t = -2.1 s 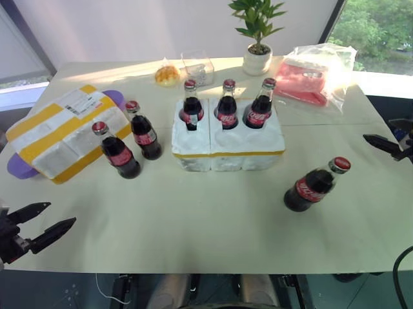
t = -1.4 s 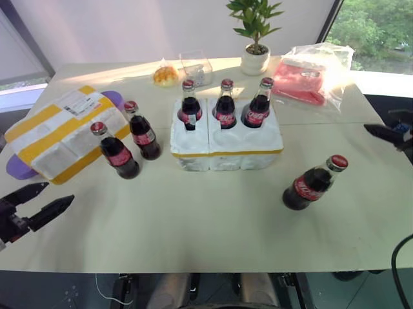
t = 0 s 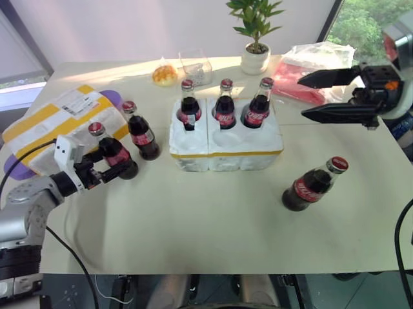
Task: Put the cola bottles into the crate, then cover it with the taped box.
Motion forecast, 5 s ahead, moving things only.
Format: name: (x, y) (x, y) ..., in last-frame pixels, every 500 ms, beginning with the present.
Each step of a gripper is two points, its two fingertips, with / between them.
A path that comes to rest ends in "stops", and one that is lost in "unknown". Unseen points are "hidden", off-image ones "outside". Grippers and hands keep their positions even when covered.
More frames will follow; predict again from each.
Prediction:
glass cola bottle: (117, 153) (114, 156) (139, 127) (210, 109) (226, 105) (231, 128) (227, 127) stops
glass cola bottle: (144, 133) (144, 133) (144, 133) (144, 133) (144, 133) (144, 133) (144, 133) (144, 133) (143, 131) (143, 110) (167, 84)
left gripper: (114, 149)/(132, 164) (112, 153)/(130, 165) (143, 126)/(161, 149) (214, 110)/(226, 129) (230, 104)/(241, 120) (219, 111)/(237, 135) (164, 116)/(184, 134) (123, 126)/(146, 138) (142, 127)/(160, 137) (147, 109)/(166, 117) (175, 85)/(192, 96)
right gripper: (297, 82)/(301, 113) (297, 89)/(299, 117) (294, 97)/(294, 124) (297, 101)/(295, 127) (301, 98)/(298, 123) (301, 98)/(296, 124) (291, 95)/(287, 121) (286, 94)/(283, 119) (291, 98)/(288, 123) (296, 103)/(292, 127) (304, 106)/(298, 130)

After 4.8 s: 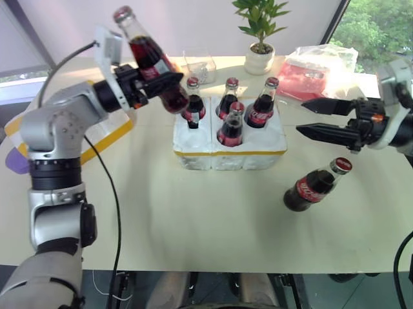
glass cola bottle: (156, 64) (183, 113) (187, 125) stops
glass cola bottle: (313, 185) (313, 185) (313, 185) (313, 185) (313, 185) (313, 185) (313, 185) (310, 177) (292, 136) (273, 119) (263, 124)
left gripper: (165, 67)/(184, 75) (189, 112)/(204, 127) (193, 120)/(209, 139) (167, 99)/(178, 122) (172, 117)/(173, 146) (182, 127)/(179, 159) (187, 127)/(186, 160) (189, 125)/(190, 159) (188, 122)/(191, 155) (175, 119)/(183, 152) (132, 119)/(148, 151)
right gripper: (301, 104)/(296, 127) (308, 109)/(301, 133) (302, 105)/(293, 127) (320, 81)/(309, 103) (391, 115)/(367, 131) (372, 164)/(349, 177) (331, 170)/(311, 183) (299, 167)/(282, 177) (283, 131)/(266, 141) (269, 114)/(253, 125) (283, 102)/(270, 120)

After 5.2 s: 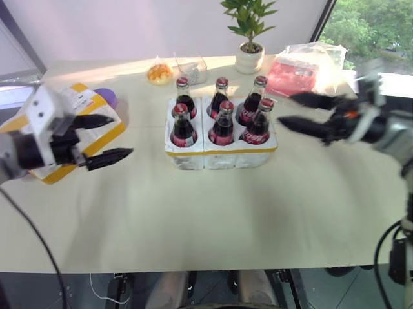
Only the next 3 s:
white foam box with yellow tape: (67, 133) (66, 133) (65, 132) (65, 131) (119, 106) (190, 80) (231, 86)
left gripper: (115, 120)/(134, 150) (69, 132)/(90, 155) (46, 144)/(62, 161) (23, 156)/(34, 167) (69, 122)/(77, 133) (128, 84)/(131, 98) (173, 72)/(174, 87)
right gripper: (288, 97)/(277, 118) (324, 75)/(314, 97) (334, 70)/(325, 94) (343, 66)/(336, 91) (345, 76)/(335, 99) (346, 84)/(333, 105) (348, 87)/(334, 106)

